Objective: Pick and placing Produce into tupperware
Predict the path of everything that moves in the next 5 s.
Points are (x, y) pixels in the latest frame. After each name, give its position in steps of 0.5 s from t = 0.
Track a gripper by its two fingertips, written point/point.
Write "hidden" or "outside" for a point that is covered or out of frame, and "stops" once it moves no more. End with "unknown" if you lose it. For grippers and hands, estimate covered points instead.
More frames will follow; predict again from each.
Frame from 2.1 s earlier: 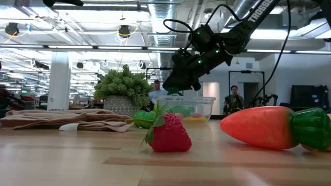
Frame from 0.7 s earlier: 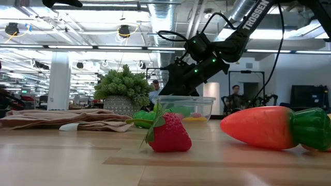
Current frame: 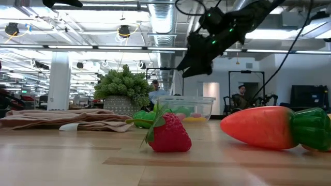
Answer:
robot's left gripper: (84, 7)/outside (84, 7)/outside (85, 4)/outside (88, 2)/outside (90, 3)/outside (87, 3)/outside (71, 31)/(63, 22) (54, 55)/(45, 46) (45, 62)/(34, 50) (61, 45)/(53, 34) (64, 36)/(57, 25)
robot's right gripper: (177, 70)/(182, 76) (200, 44)/(201, 57) (209, 14)/(210, 35) outside/(191, 7) outside outside (254, 14)/(245, 35) (304, 17)/(284, 47) outside outside outside

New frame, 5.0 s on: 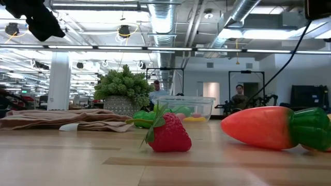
orange toy carrot: (277, 128) (277, 128) (277, 128) (277, 128) (277, 128) (277, 128) (277, 128) (277, 129) (276, 129) (264, 128) (262, 128)
yellow toy corn: (327, 133) (327, 133) (327, 133) (327, 133) (327, 133) (327, 133) (328, 133) (328, 132) (323, 121) (296, 65) (246, 34)
robot's right gripper: outside outside outside outside outside outside outside outside outside (299, 74)/(294, 85) (231, 25)/(234, 37)

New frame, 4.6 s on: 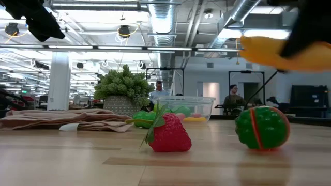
yellow toy corn: (291, 54) (235, 29) (208, 44) (190, 68) (190, 84) (191, 88) (193, 95) (193, 109) (193, 112) stops
robot's left gripper: (64, 37)/(57, 27) (64, 37)/(57, 26) (64, 37)/(58, 26) (72, 35)/(67, 25) (73, 33)/(70, 23) (76, 33)/(74, 24) (77, 33)/(76, 25) (78, 33)/(76, 25) (80, 28)/(79, 17) (78, 28)/(77, 16) (80, 31)/(80, 21)
robot's right gripper: (278, 57)/(277, 70) (224, 26)/(227, 36) (203, 45)/(207, 48) (189, 72)/(193, 73) (188, 90)/(191, 91) (189, 90)/(195, 93) (191, 91)/(198, 94) (190, 90)/(197, 93) (187, 83)/(193, 87) (185, 65)/(188, 71) (196, 61)/(196, 68)

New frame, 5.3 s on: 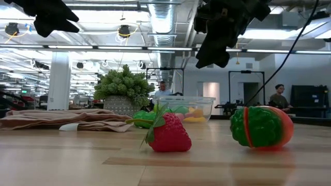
robot's left gripper: (79, 31)/(79, 22) (41, 34)/(26, 14) (34, 57)/(2, 35) outside outside outside outside outside outside outside outside
robot's right gripper: (197, 59)/(197, 67) (202, 61)/(202, 68) (225, 40)/(221, 49) outside outside outside outside outside outside stops

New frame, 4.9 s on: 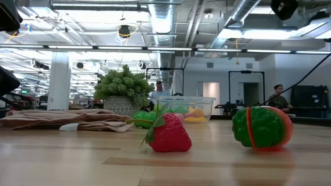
red toy strawberry: hidden hidden hidden (75, 74) (122, 41) (160, 16) (161, 28) (159, 39) (162, 48) (183, 63) (186, 78)
robot's left gripper: outside outside (4, 140)/outside (99, 77)/(99, 72) (150, 18)/(155, 9) (164, 23)/(170, 15) (167, 31)/(171, 24) (163, 44)/(166, 39) (167, 49)/(169, 43) (187, 68)/(191, 63) (192, 88)/(196, 83)
robot's right gripper: outside outside outside outside outside outside/(252, 5) (239, 9)/(239, 15) (221, 21)/(223, 26) (216, 28)/(218, 32) (216, 24)/(219, 29) (219, 22)/(221, 27)

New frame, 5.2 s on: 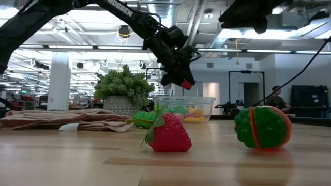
red toy strawberry: (187, 84) (188, 103) (191, 113) stops
robot's left gripper: (190, 89)/(194, 84) (188, 90)/(192, 85) (196, 70)/(199, 61) (195, 50)/(196, 41) (179, 42)/(178, 31) (157, 38)/(157, 28) (122, 46)/(121, 34) (106, 49)/(105, 37) (88, 37)/(89, 22) (75, 11)/outside (69, 14)/outside
robot's right gripper: (219, 22)/(221, 27) (219, 22)/(221, 27) (220, 23)/(222, 28) (222, 27)/(223, 31) (228, 33)/(229, 37) (237, 43)/(237, 47) (243, 43)/(241, 48) (284, 36)/(268, 45) (302, 60)/(259, 75) (310, 68)/(255, 82) (271, 63)/(230, 75)

